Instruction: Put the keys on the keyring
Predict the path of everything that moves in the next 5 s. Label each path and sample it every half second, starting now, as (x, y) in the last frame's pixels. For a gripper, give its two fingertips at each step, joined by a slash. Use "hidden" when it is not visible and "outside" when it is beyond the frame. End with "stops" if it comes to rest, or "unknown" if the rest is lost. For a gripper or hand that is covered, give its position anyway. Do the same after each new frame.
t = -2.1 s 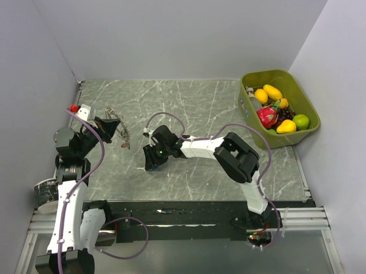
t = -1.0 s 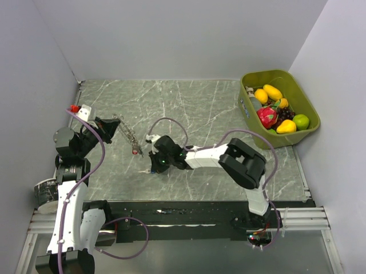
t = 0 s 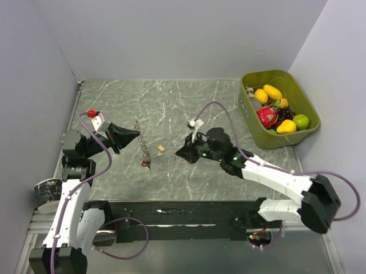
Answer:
large metal keyring with red tag: (143, 144) (155, 154) (158, 154) (158, 154) (156, 159) (158, 157) (162, 154) (160, 158) (156, 155) (159, 154) (162, 157)
key with blue tag: (175, 157) (180, 156) (176, 155) (168, 156) (161, 153) (163, 152) (162, 152) (162, 151) (163, 150) (165, 154) hidden
robot's left gripper: (139, 133)/(139, 133) (151, 145)/(151, 145) (156, 149)/(156, 149) (155, 147)/(155, 147) stops
robot's right gripper: (176, 153)/(176, 153) (181, 152)/(181, 152) (177, 148)/(177, 148) (168, 150)/(168, 150) (161, 147)/(161, 147) (162, 146)/(162, 146) (161, 145)/(161, 145) (163, 144)/(163, 144) (163, 145)/(163, 145) (165, 151)/(168, 147) (161, 156)/(169, 141)

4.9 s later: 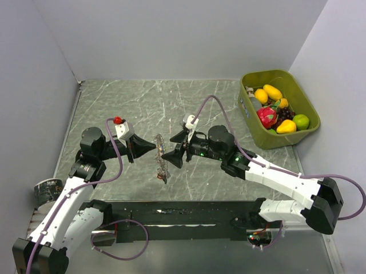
robot's right gripper: (161, 156)/(169, 140) (158, 154)/(163, 142) (159, 150)/(162, 144) (161, 146)/(163, 143) (163, 146)/(166, 141) (170, 144)/(176, 137) (190, 158)/(198, 153) (197, 181)/(203, 177) (199, 183)/(204, 180) (200, 184)/(203, 182) (201, 183)/(201, 183)

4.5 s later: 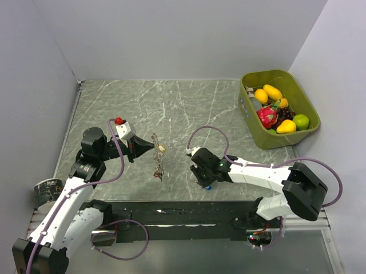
large metal keyring with red tag: (157, 156) (157, 157) (157, 157) (160, 161) (164, 165) stops
key with blue tag: (205, 185) (201, 181) (198, 177) (193, 169) (187, 159) (177, 153) (172, 156) (170, 158) stops
robot's left gripper: (154, 145)/(154, 145) (154, 146)/(154, 146) (154, 146)/(154, 146) (155, 148)/(155, 148) (159, 153)/(159, 153) (162, 156)/(162, 156) stops
robot's right gripper: (200, 184)/(203, 181) (201, 183)/(201, 183) (198, 175)/(198, 175) (196, 166)/(196, 166) (189, 154)/(189, 154) (179, 147)/(179, 147) (172, 152)/(172, 152) (169, 154)/(169, 154) stops

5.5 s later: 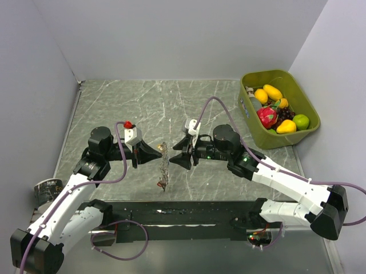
large metal keyring with red tag: (165, 166) (165, 166) (164, 167) (162, 169) (166, 166) (175, 165) (179, 166) stops
key with blue tag: (168, 162) (166, 163) (166, 165) (166, 166) (171, 166) (179, 166) (182, 167) stops
robot's left gripper: (161, 155)/(161, 155) (162, 156)/(162, 156) (161, 158)/(161, 158) (161, 159)/(161, 159) (163, 153)/(163, 159) (172, 151)/(171, 162) (177, 157)/(177, 164) (178, 160)/(178, 160) (179, 159)/(179, 159) (178, 156)/(178, 156) (179, 159)/(179, 159)
robot's right gripper: (169, 160)/(172, 148) (167, 163)/(168, 151) (165, 161)/(165, 155) (163, 159)/(163, 159) (167, 158)/(167, 158) (176, 159)/(176, 159) (179, 159)/(179, 159) (179, 160)/(179, 160) (181, 158)/(182, 154) (182, 161)/(186, 144) (183, 165)/(184, 148)

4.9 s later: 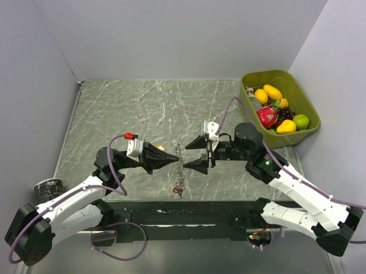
large metal keyring with red tag: (180, 168) (181, 167) (180, 169) (182, 168) (183, 168) (184, 169) (186, 170) (187, 165) (187, 171) stops
key with blue tag: (182, 168) (183, 167) (185, 166) (187, 167) (188, 168) (189, 169) (188, 170) (190, 163) (193, 166) (191, 168) (187, 168)
robot's left gripper: (178, 158)/(178, 158) (179, 159)/(179, 159) (181, 156)/(181, 159) (177, 147)/(178, 157) (183, 161)/(183, 167) (185, 163)/(185, 163) (185, 162)/(185, 162) (185, 159)/(185, 159) (186, 162)/(186, 162) stops
robot's right gripper: (183, 165)/(185, 147) (180, 161)/(180, 157) (181, 158)/(181, 158) (183, 160)/(183, 160) (184, 160)/(184, 160) (185, 161)/(185, 161) (188, 160)/(192, 148) (190, 164)/(192, 154) (189, 160)/(189, 158) (188, 161)/(188, 161) (189, 165)/(192, 153)

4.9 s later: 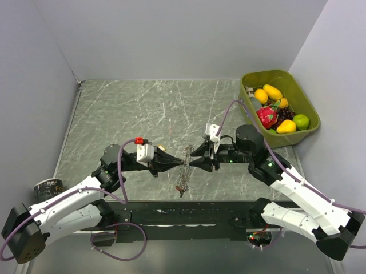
large metal keyring with red tag: (186, 170) (185, 171) (181, 173) (179, 173) (179, 172) (179, 174) (178, 172) (179, 167) (181, 162) (186, 159) (191, 156)
robot's left gripper: (184, 162)/(184, 162) (183, 163)/(183, 163) (181, 166)/(181, 166) (179, 166)/(179, 166) (179, 166)/(179, 166) (179, 167)/(179, 167) (180, 167)/(180, 167) (180, 166)/(180, 166) (176, 151)/(180, 167) (174, 143)/(178, 157) (179, 142)/(178, 152)
robot's right gripper: (189, 163)/(190, 155) (191, 165)/(195, 147) (186, 156)/(194, 144) (184, 156)/(190, 151) (180, 158)/(187, 156) (178, 157)/(183, 157) (179, 158)/(179, 158) (182, 155)/(182, 155) (183, 154)/(183, 154) (189, 150)/(189, 150) (196, 144)/(196, 144)

